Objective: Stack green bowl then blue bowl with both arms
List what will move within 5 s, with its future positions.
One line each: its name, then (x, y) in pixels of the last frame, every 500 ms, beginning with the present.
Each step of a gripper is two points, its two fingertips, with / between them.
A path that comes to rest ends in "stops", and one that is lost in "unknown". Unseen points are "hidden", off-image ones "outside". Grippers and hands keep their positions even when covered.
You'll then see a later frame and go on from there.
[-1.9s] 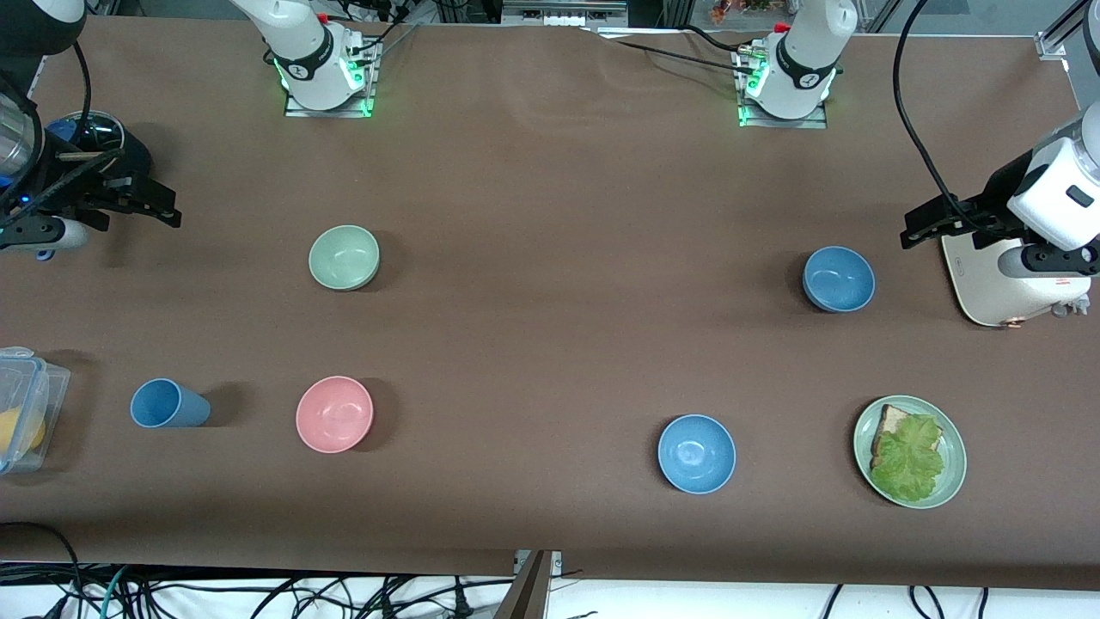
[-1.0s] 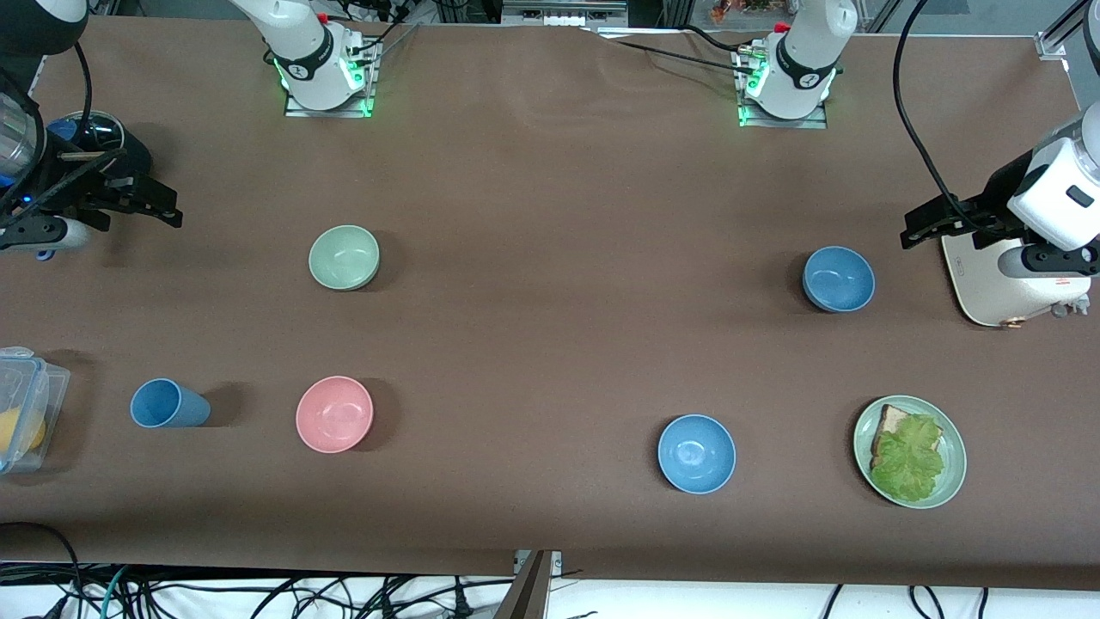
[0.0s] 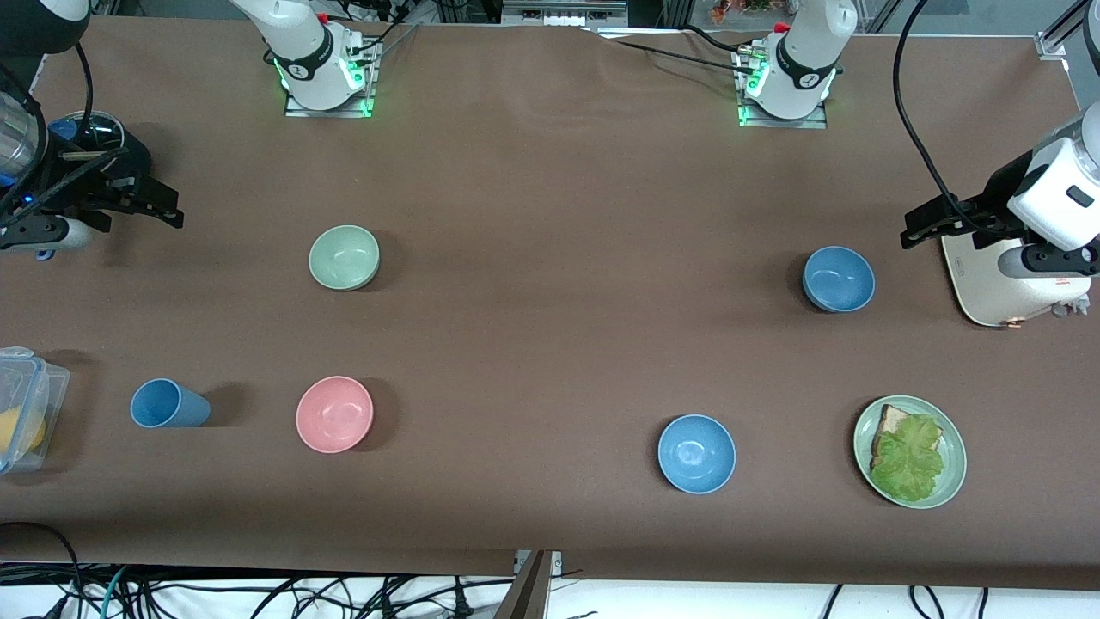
green bowl: (344, 258) (344, 258) (344, 258) (344, 258) (344, 258) (344, 258) (344, 258) (344, 258) (347, 259) (379, 267) (467, 282)
robot's right gripper: (113, 226)/(178, 222) (113, 226)/(178, 222) (113, 226)/(178, 222) (111, 228)/(177, 224) (111, 230)/(176, 226) (129, 235)/(192, 230) (224, 261)/(275, 255) (276, 256)/(320, 252) (304, 259)/(323, 257) (325, 267)/(327, 267) (430, 284)/(432, 284)

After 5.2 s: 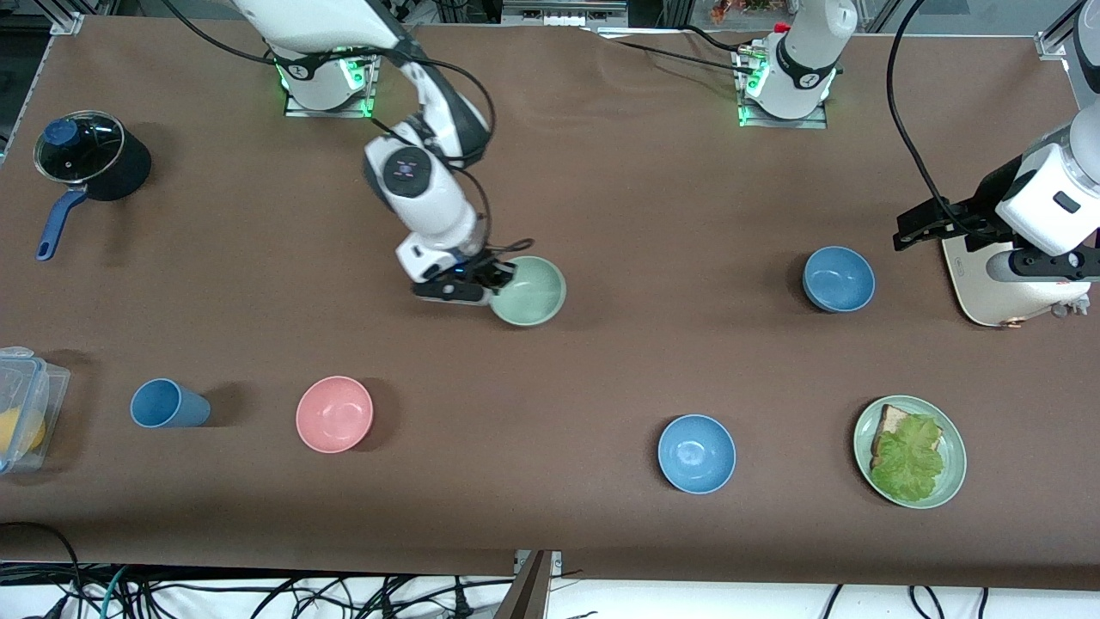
green bowl: (528, 291) (571, 295) stops
robot's left gripper: (898, 243)/(964, 243) (898, 243)/(964, 243) (898, 243)/(964, 243) (898, 243)/(964, 243) (894, 252)/(957, 252) (898, 259)/(951, 268) (887, 273)/(928, 284) (863, 277)/(900, 286) (853, 277)/(884, 286) (861, 282)/(870, 284) (867, 292)/(869, 292)
robot's right gripper: (492, 290)/(494, 290) (543, 288)/(548, 289) (473, 302)/(512, 311) (306, 307)/(361, 315) (209, 253)/(265, 260) (144, 246)/(204, 248) (141, 245)/(205, 245) (138, 246)/(202, 246) stops

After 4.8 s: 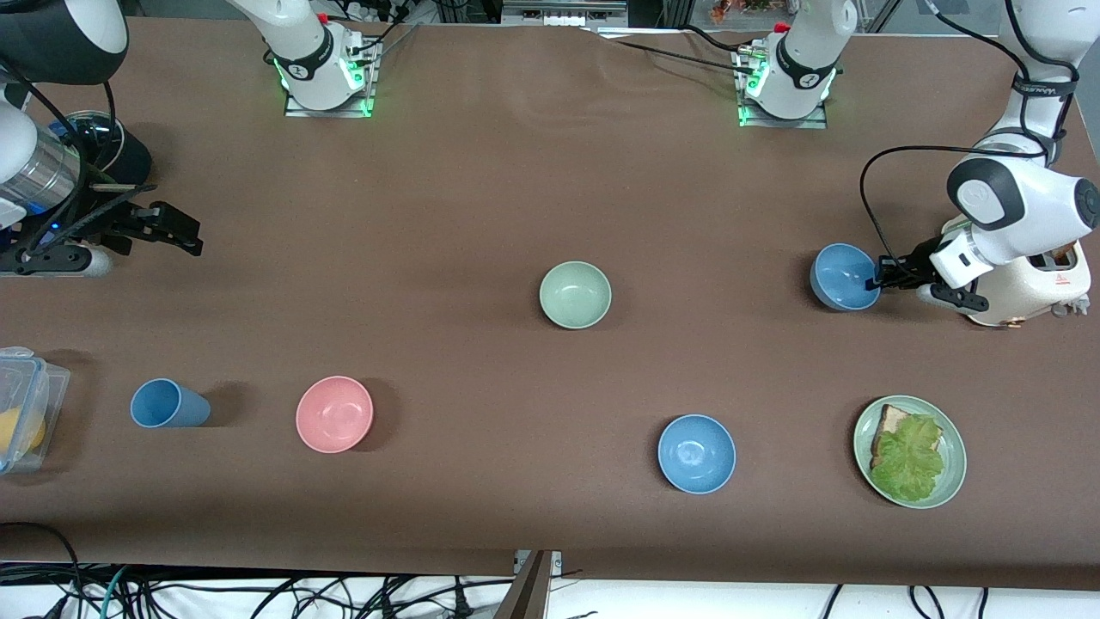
blue bowl: (846, 277) (795, 301) (683, 302) (607, 301) (582, 294) stops
robot's left gripper: (868, 287)/(869, 287) (823, 313)/(825, 313) (705, 308)/(707, 309) (637, 304)/(639, 304) (613, 296)/(615, 296) (605, 284)/(607, 284) (605, 285)/(611, 285) (589, 291)/(626, 293) (655, 296)/(707, 297) (815, 275)/(879, 278) (899, 277)/(964, 278)

